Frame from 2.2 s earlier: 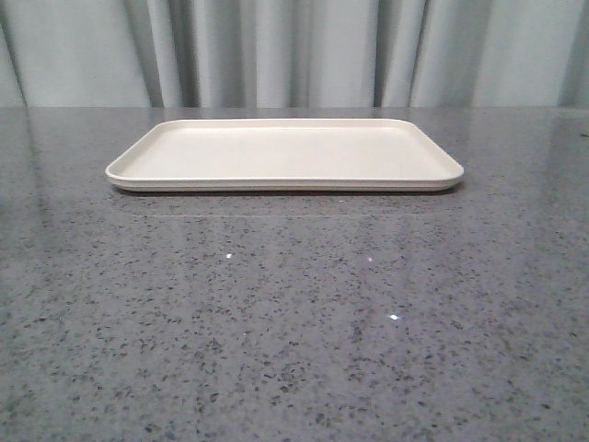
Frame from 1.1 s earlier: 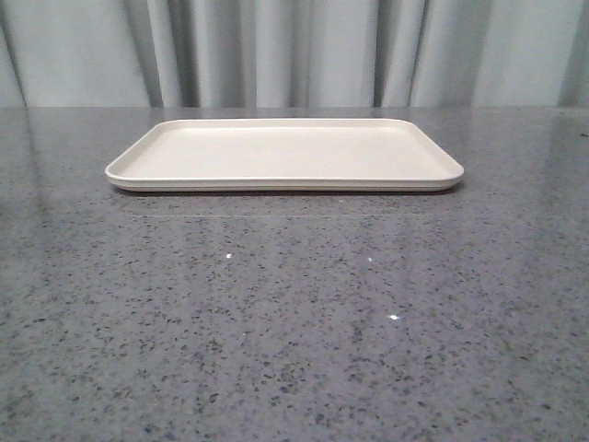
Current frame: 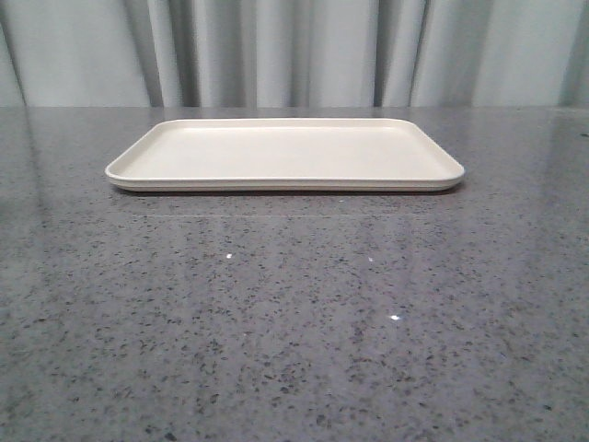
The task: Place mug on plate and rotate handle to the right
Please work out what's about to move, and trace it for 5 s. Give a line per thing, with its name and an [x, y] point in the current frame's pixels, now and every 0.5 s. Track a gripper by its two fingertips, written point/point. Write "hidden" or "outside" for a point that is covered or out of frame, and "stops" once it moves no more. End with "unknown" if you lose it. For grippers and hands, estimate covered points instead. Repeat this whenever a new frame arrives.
white smiley mug with black handle: hidden hidden hidden hidden hidden hidden hidden hidden hidden [63, 39] [173, 70]

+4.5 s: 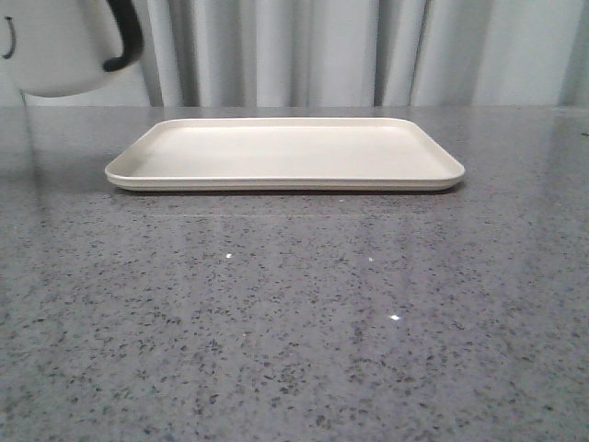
white smiley mug with black handle: [63, 39] [173, 70] [262, 99] [266, 118] [266, 120] [266, 120] [266, 120] [266, 120] [266, 120] [270, 116] [281, 110]
left gripper: outside outside [207, 88]/[223, 84] [200, 99]/[240, 95] outside outside outside outside outside outside outside
right gripper: outside outside outside outside outside outside outside [310, 24]/[360, 27] [278, 66]/[323, 69] [289, 86]/[314, 87] [299, 78]/[310, 77]

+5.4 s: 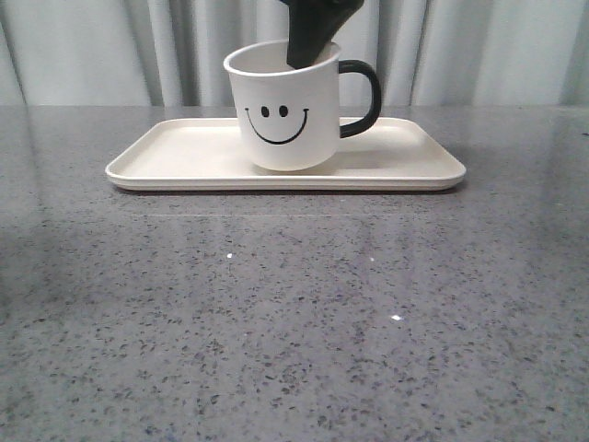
white smiley mug with black handle: [294, 105] [287, 112] [281, 118] stops

